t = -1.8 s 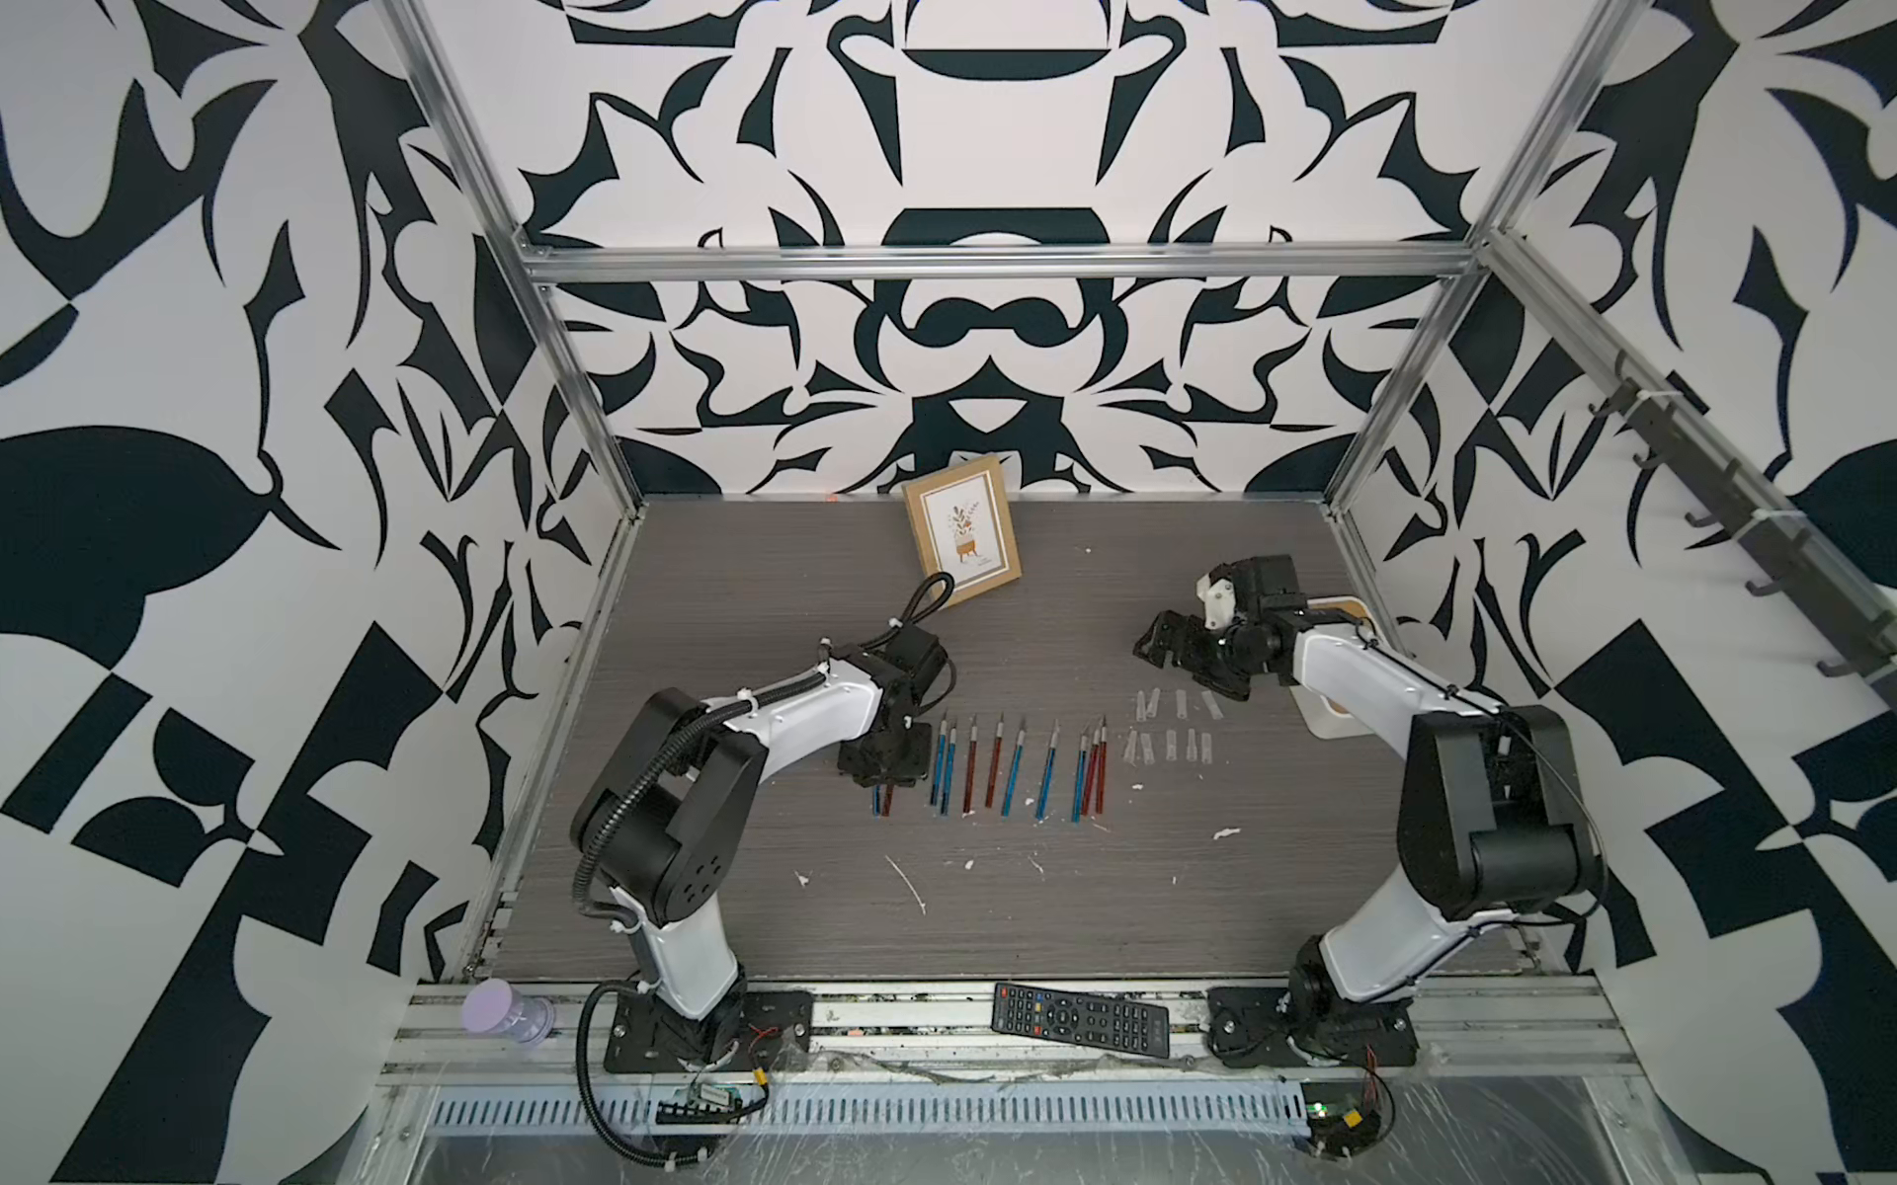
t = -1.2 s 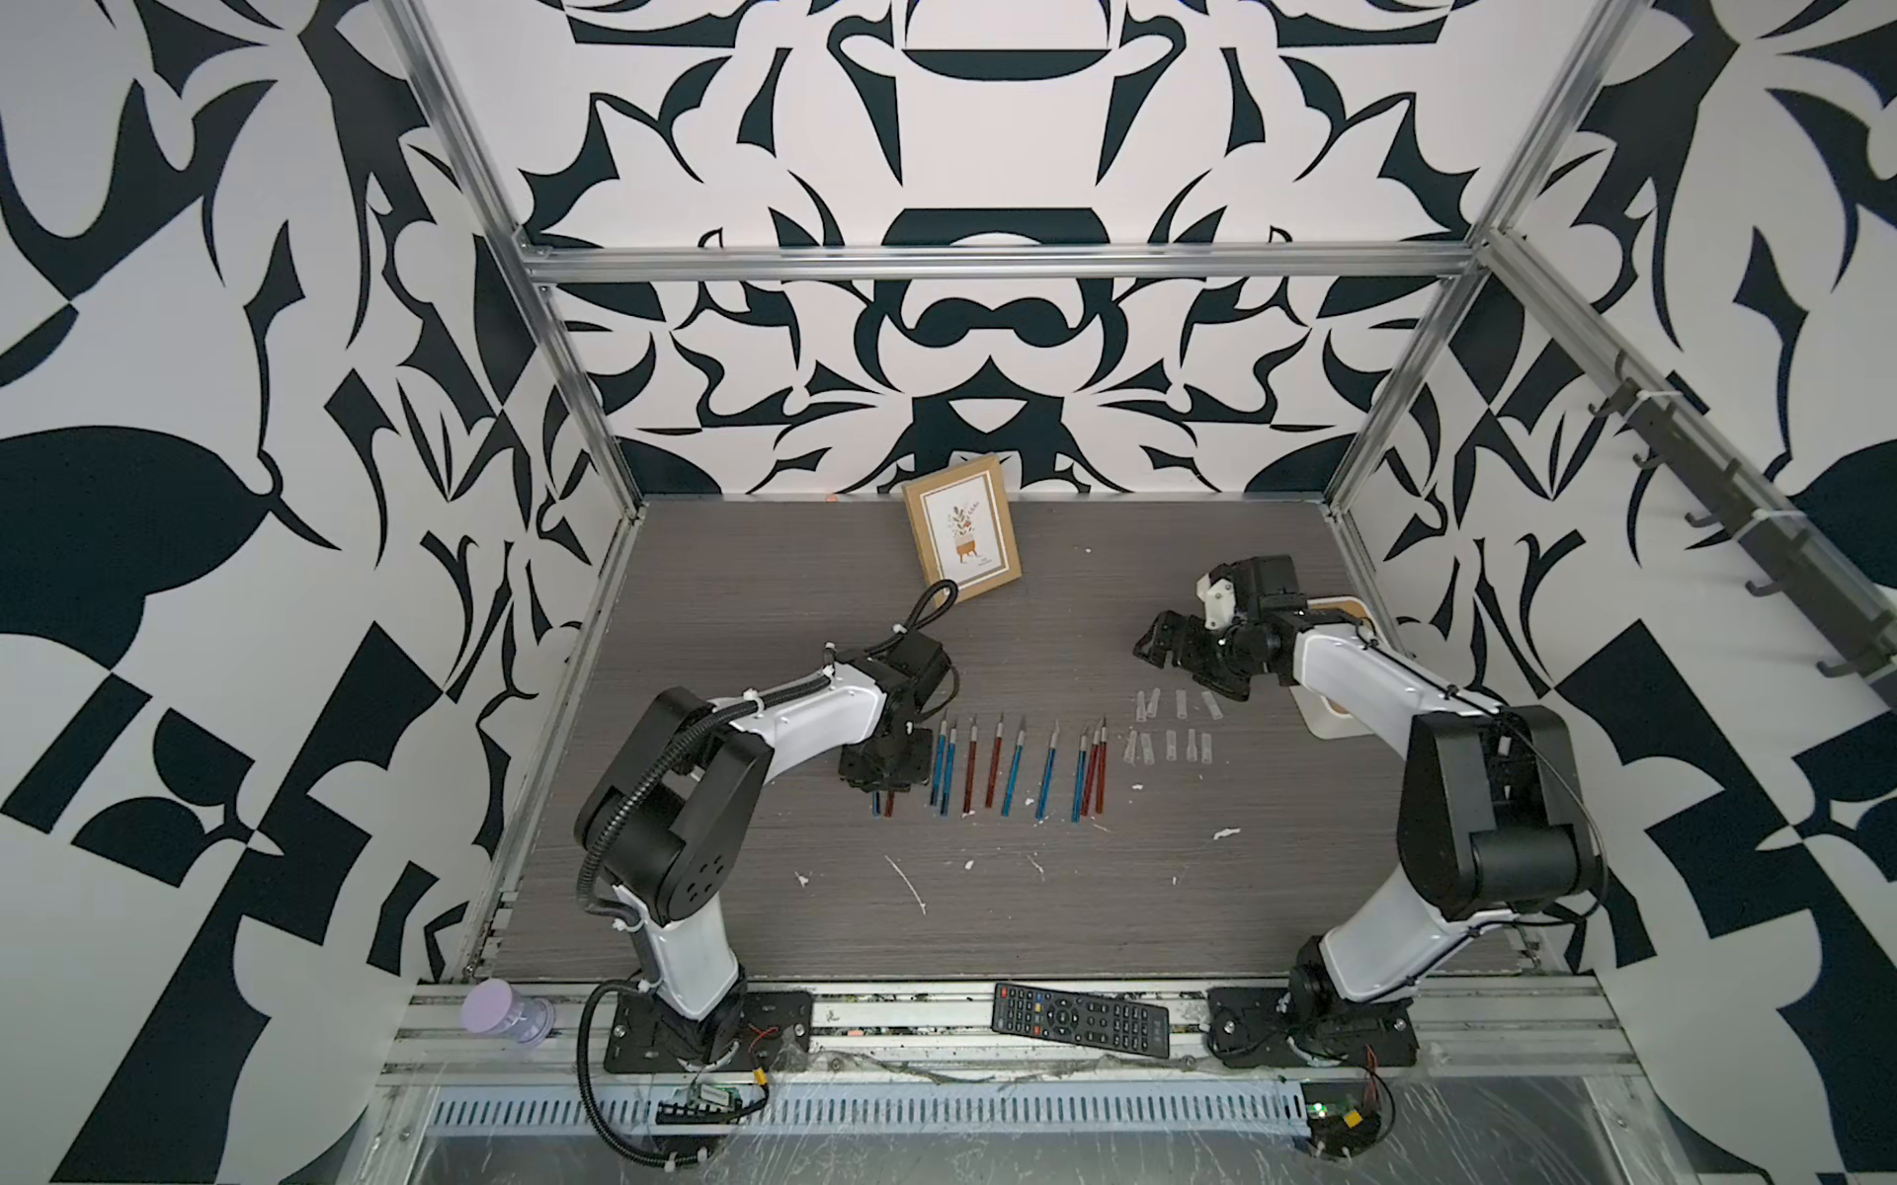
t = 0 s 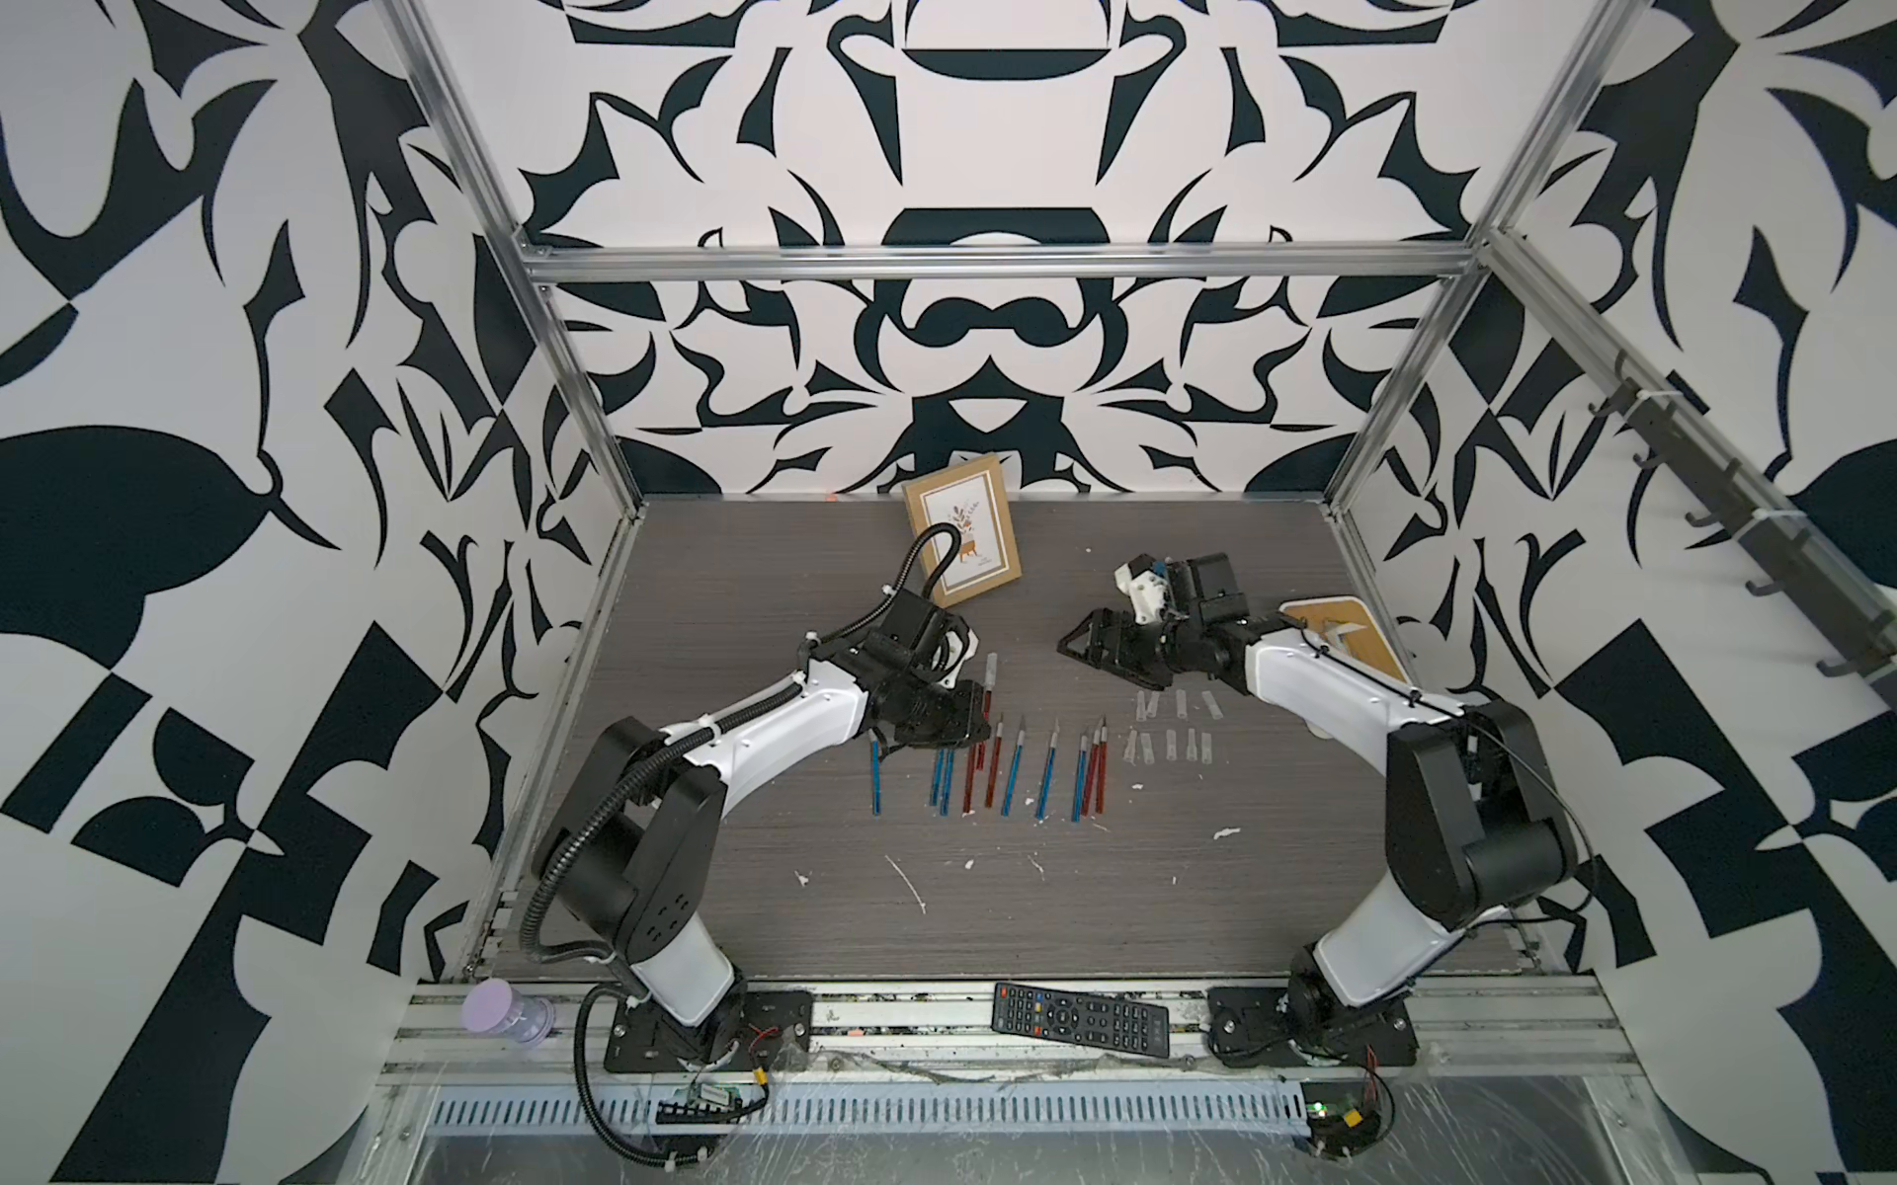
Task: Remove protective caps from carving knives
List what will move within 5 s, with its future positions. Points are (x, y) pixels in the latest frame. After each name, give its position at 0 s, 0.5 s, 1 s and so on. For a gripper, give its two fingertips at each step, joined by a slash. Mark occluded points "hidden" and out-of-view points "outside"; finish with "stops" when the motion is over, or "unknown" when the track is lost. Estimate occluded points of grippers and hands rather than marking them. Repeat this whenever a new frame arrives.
clear protective cap: (990, 670) (991, 670) (992, 670) (991, 670) (988, 667) (992, 662) (996, 661) (1005, 628) (1029, 610) (1092, 653) (1136, 712)
robot's right gripper: (1059, 647)/(1100, 664) (996, 651)/(1021, 660) (983, 657)/(998, 663) (978, 667)/(984, 670) (977, 659)/(982, 662) (986, 652)/(991, 656) (989, 648)/(994, 652) (1000, 616)/(1006, 619) (1026, 595)/(1031, 599) (1095, 603)/(1101, 607) (1142, 708)/(1150, 710)

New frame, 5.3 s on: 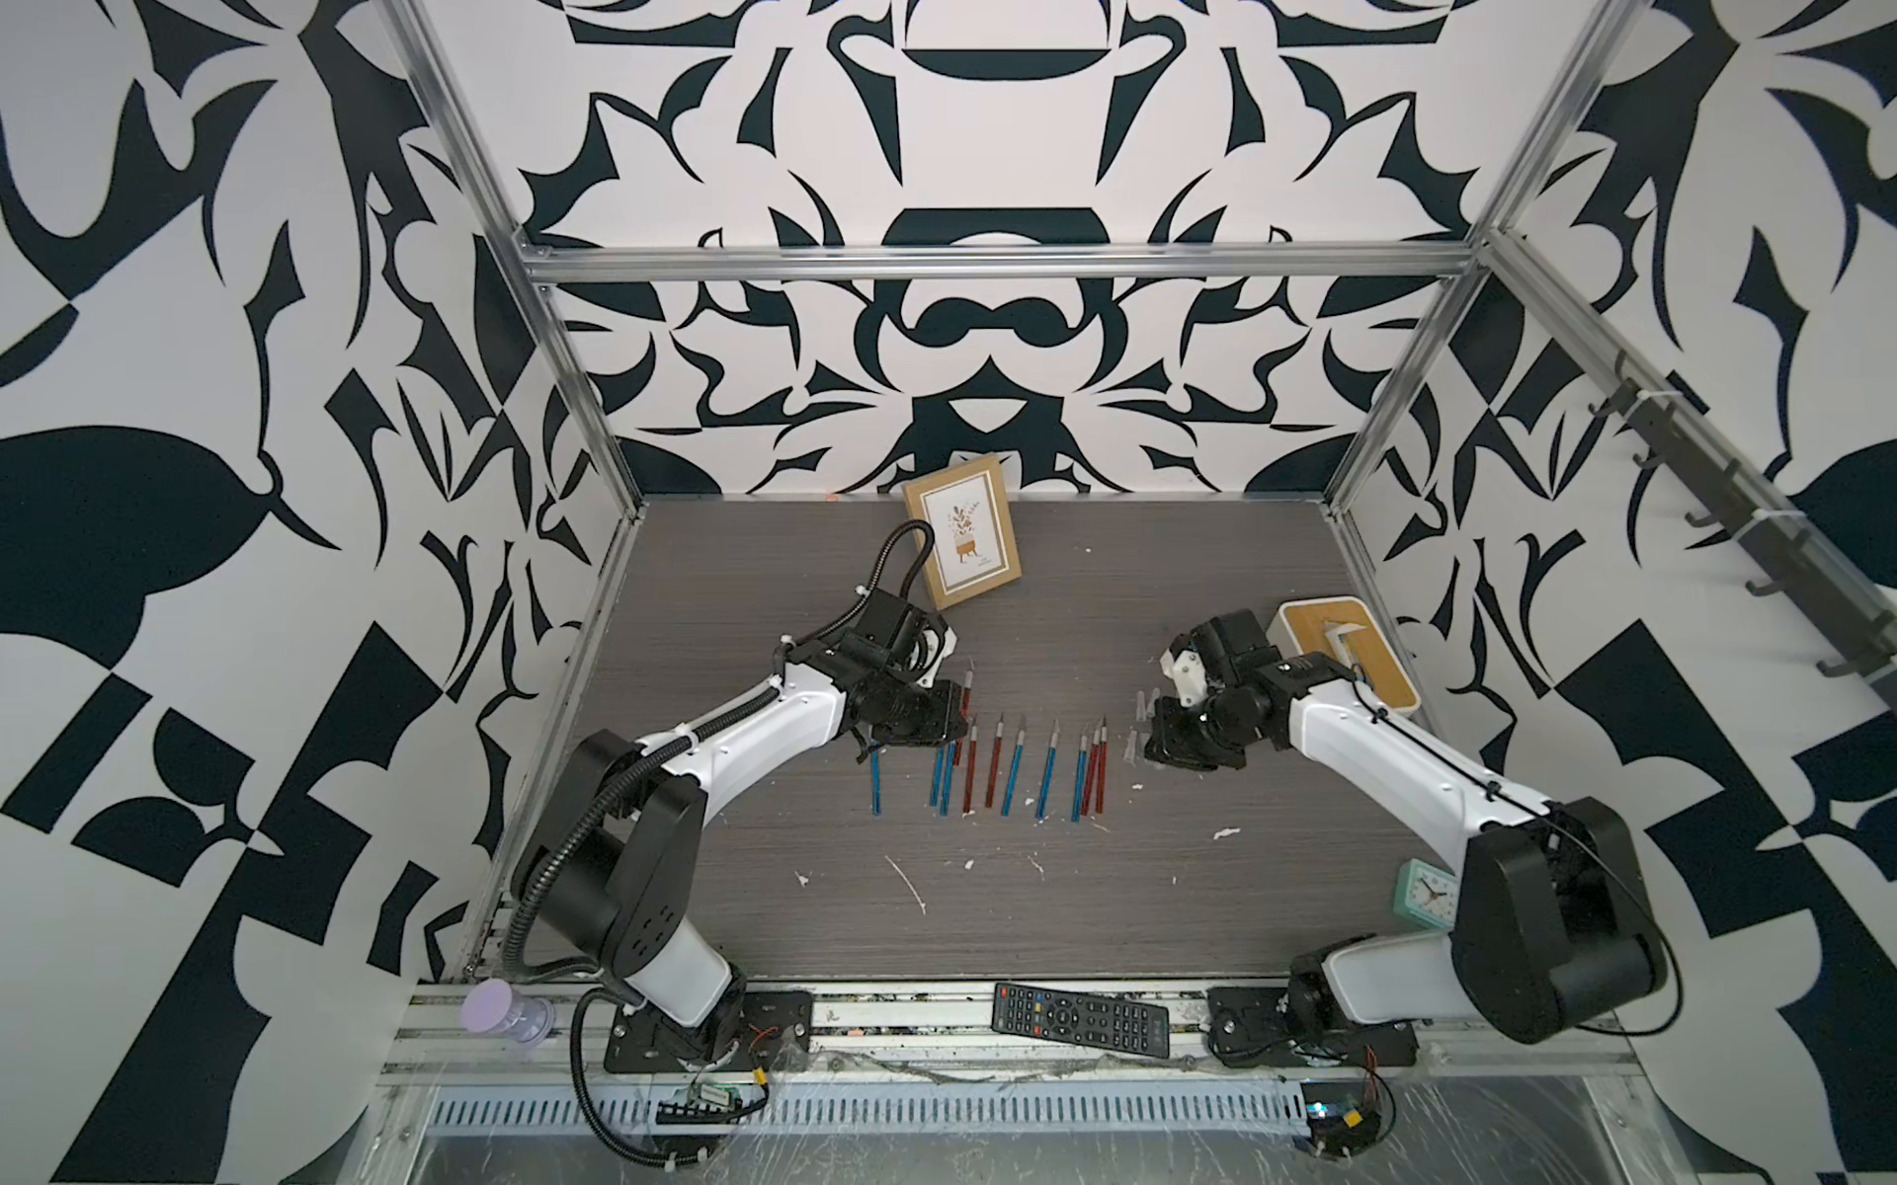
red carving knife: (963, 711) (965, 709) (966, 708) (966, 708) (963, 710) (958, 713) (946, 721) (928, 732) (920, 743) (913, 754) (907, 764)
robot's left gripper: (959, 731)/(963, 731) (961, 727)/(966, 727) (961, 727)/(966, 727) (961, 728)/(965, 728) (960, 729)/(965, 729) (955, 732)/(959, 732) (944, 735)/(949, 735) (925, 743)/(930, 743) (914, 747)/(919, 747) (909, 760)/(914, 760) (906, 776)/(911, 776)
robot's right gripper: (1147, 754)/(1156, 755) (1143, 784)/(1152, 785) (1144, 791)/(1153, 793) (1143, 790)/(1156, 792) (1143, 789)/(1158, 791) (1134, 742)/(1168, 746) (1088, 657)/(1154, 670) (1075, 639)/(1138, 652) (1073, 642)/(1134, 656) (1088, 651)/(1150, 666) (1093, 662)/(1155, 678)

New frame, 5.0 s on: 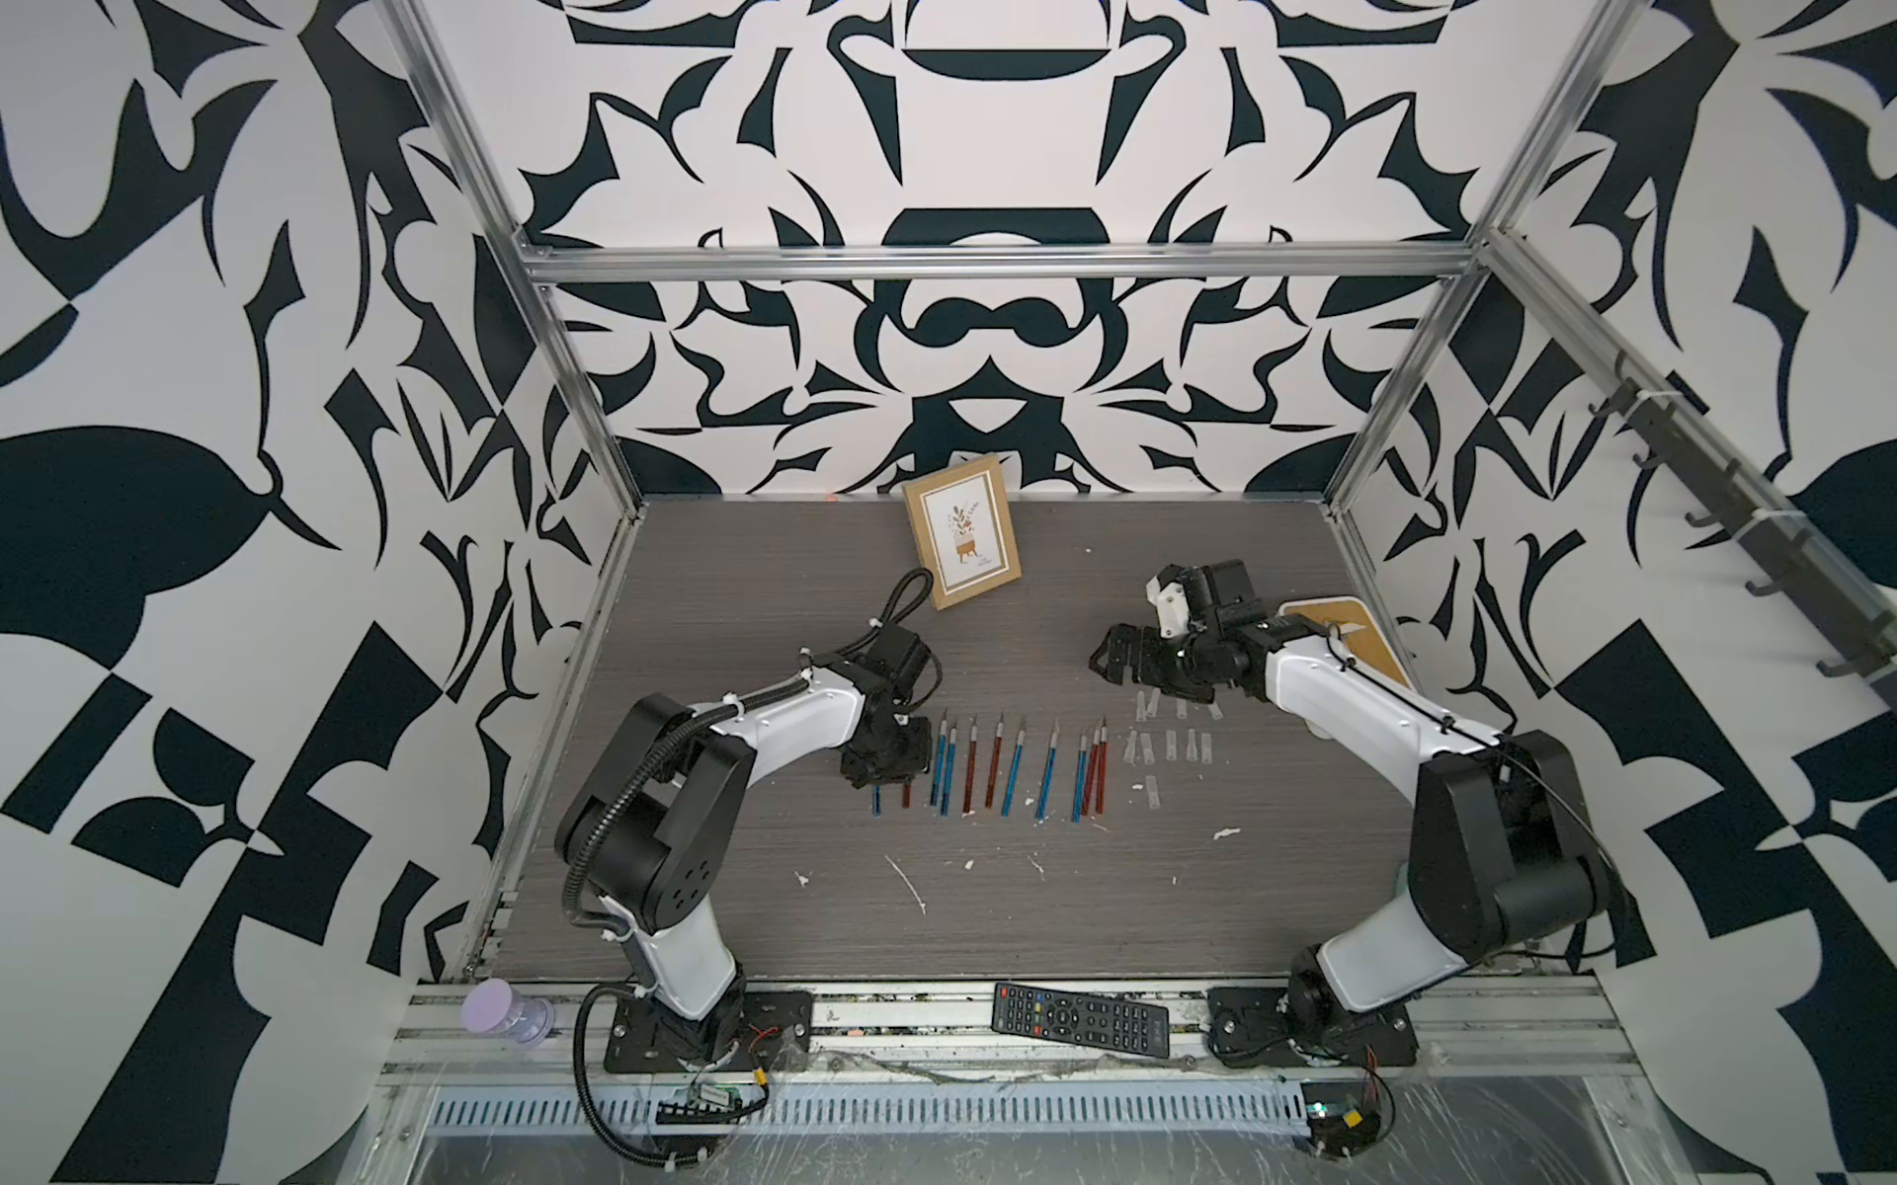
blue carving knife: (874, 770) (874, 770) (874, 770) (874, 770) (874, 770) (874, 770) (874, 770) (873, 770) (871, 770) (871, 770) (927, 726)
robot's left gripper: (906, 776)/(911, 776) (911, 772)/(920, 772) (912, 765)/(926, 765) (895, 743)/(948, 743) (846, 728)/(921, 724) (831, 762)/(897, 758) (842, 772)/(885, 769) (855, 779)/(881, 778) (864, 777)/(875, 776) (868, 775)/(872, 775) (935, 727)/(938, 726)

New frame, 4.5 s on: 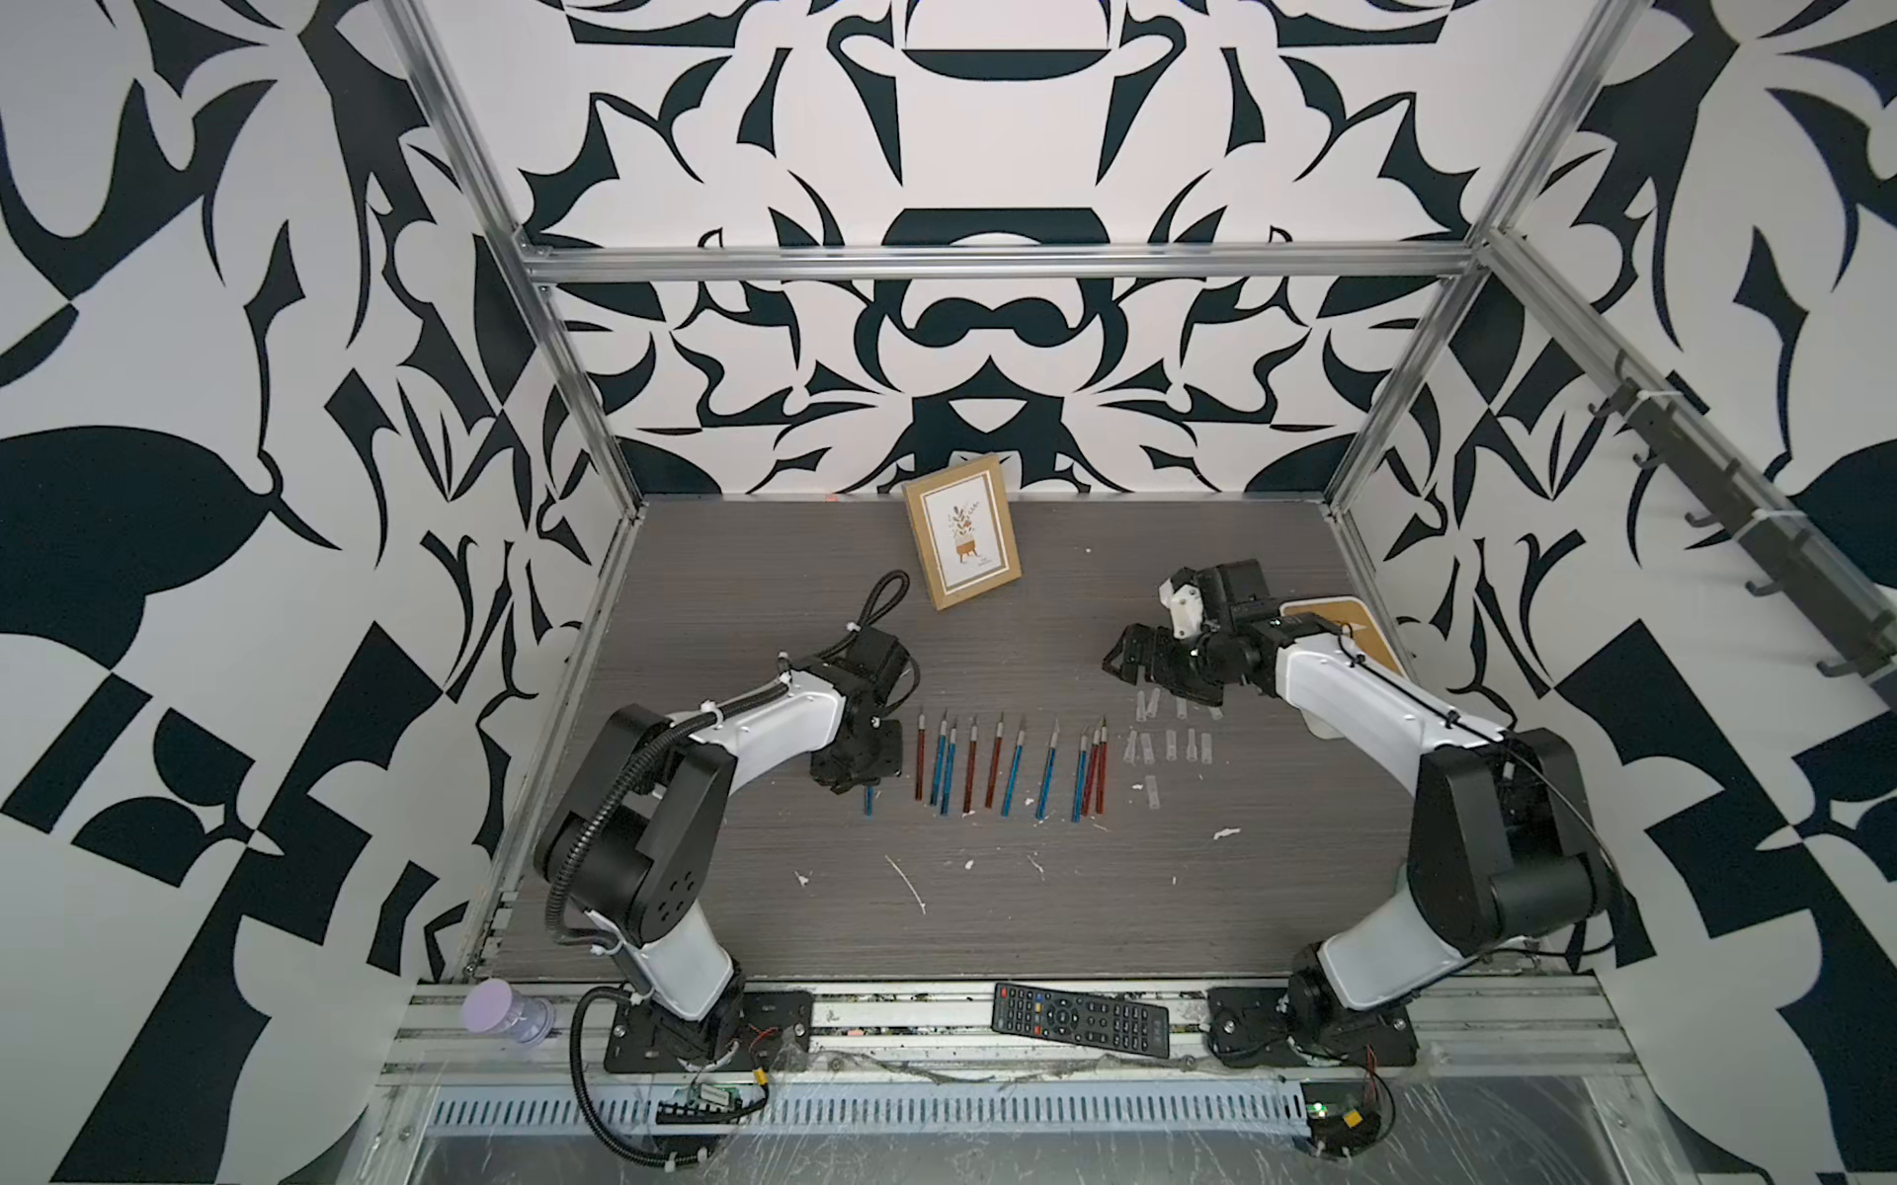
blue carving knife: (871, 770) (927, 726) (965, 697) (975, 693) (975, 693) (972, 694) (967, 699) (956, 704) stops
robot's left gripper: (868, 775)/(872, 775) (935, 727)/(938, 726) (969, 712)/(972, 711) (975, 714)/(977, 714) (975, 717)/(978, 717) (973, 717)/(976, 716) (969, 721)/(972, 720) (955, 723)/(958, 723) stops
robot's right gripper: (1105, 665)/(1162, 682) (1096, 661)/(1149, 677) (1017, 643)/(1061, 651) (982, 645)/(1006, 652) (959, 649)/(977, 655) (962, 653)/(968, 656) stops

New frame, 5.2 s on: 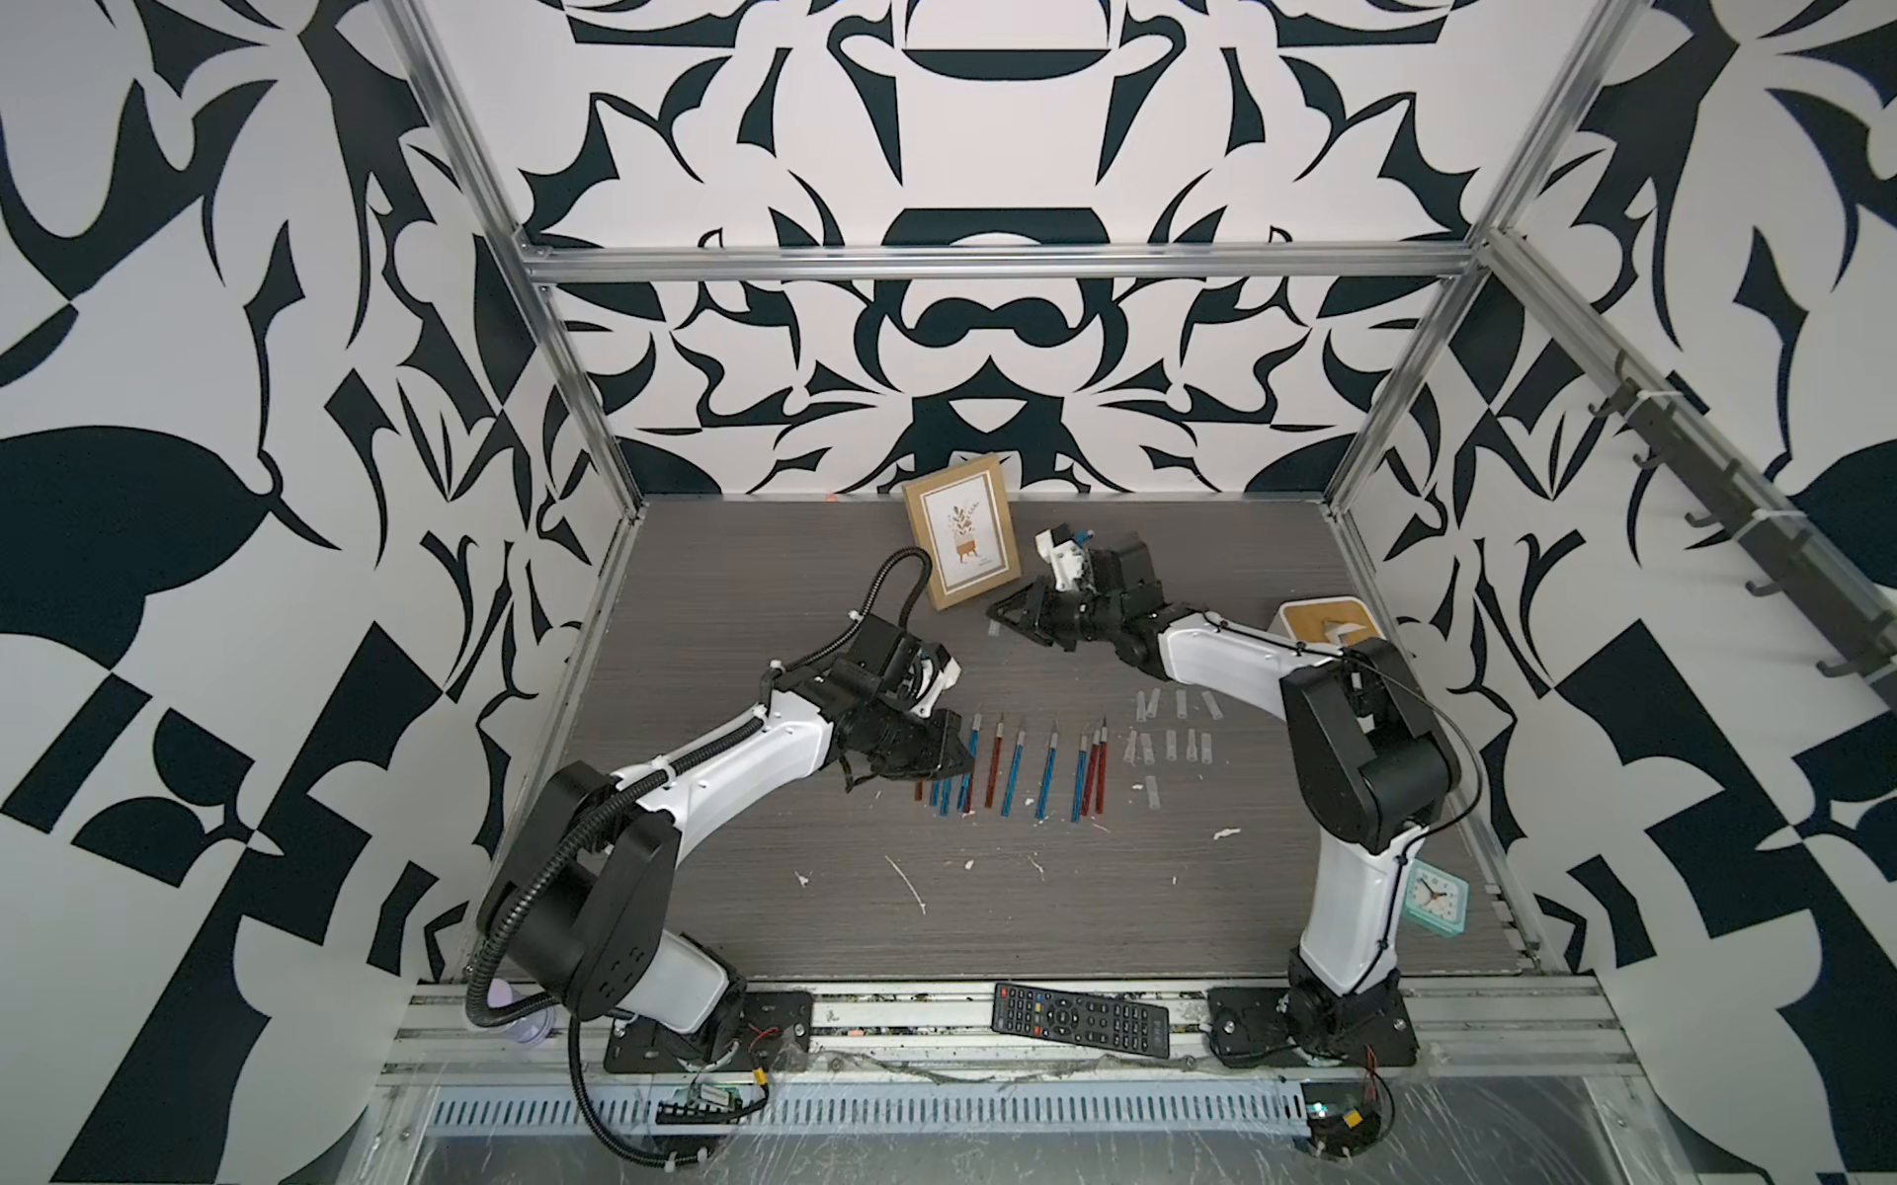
blue carving knife: (963, 744) (960, 750) (948, 741) (945, 741) (945, 741) (944, 741) (937, 740) (922, 739) (911, 740) (898, 752) (886, 764)
clear protective cap: (993, 622) (1031, 610) (1094, 661) (1109, 687) stops
robot's left gripper: (966, 766)/(969, 766) (965, 774)/(968, 774) (947, 760)/(950, 760) (942, 758)/(946, 758) (941, 759)/(944, 759) (940, 760)/(944, 760) (938, 761)/(941, 760) (928, 755)/(932, 755) (912, 747)/(915, 747) (890, 754)/(893, 753) (886, 768)/(890, 768)
robot's right gripper: (986, 612)/(990, 614) (1030, 597)/(1033, 599) (1090, 649)/(1095, 651) (1102, 679)/(1107, 680) (1104, 682)/(1109, 683) (1105, 683)/(1113, 685) (1103, 682)/(1114, 684) (1110, 652)/(1127, 655) (1124, 630)/(1184, 644) (1126, 640)/(1193, 658) (1129, 654)/(1195, 674)

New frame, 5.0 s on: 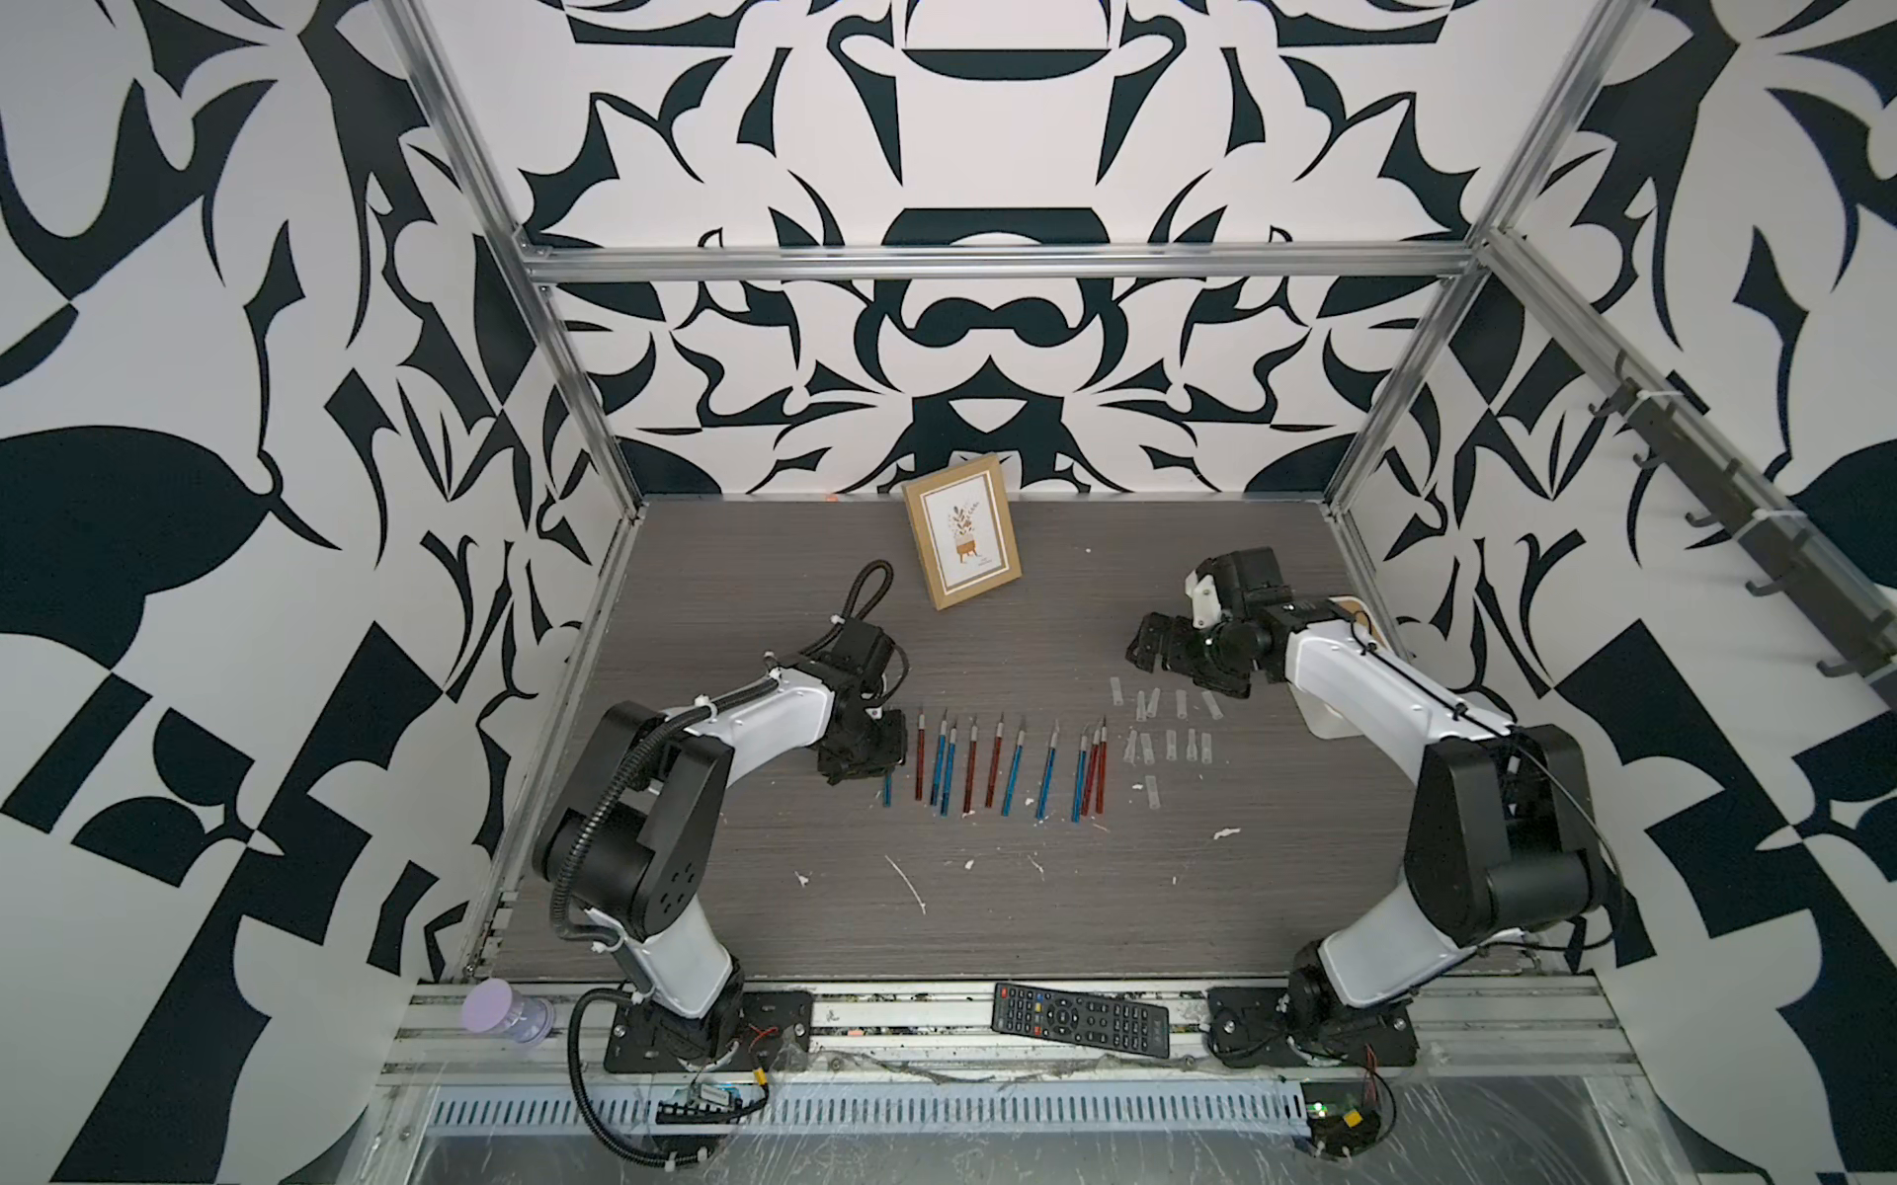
robot's left gripper: (887, 769)/(890, 768) (885, 766)/(898, 764) (879, 760)/(896, 759) (856, 698)/(920, 698) (791, 632)/(865, 628) (776, 632)/(850, 628) (734, 653)/(812, 649) (697, 663)/(772, 654) (711, 668)/(783, 663) (724, 665)/(794, 663) (727, 663)/(797, 662)
robot's right gripper: (1130, 654)/(1195, 674) (1130, 653)/(1194, 674) (1129, 651)/(1192, 672) (1136, 661)/(1199, 683) (1153, 650)/(1218, 671) (1167, 649)/(1234, 668) (1184, 631)/(1255, 644) (1181, 636)/(1252, 645) (1196, 652)/(1272, 653) (1187, 660)/(1260, 657) (1183, 678)/(1254, 674)

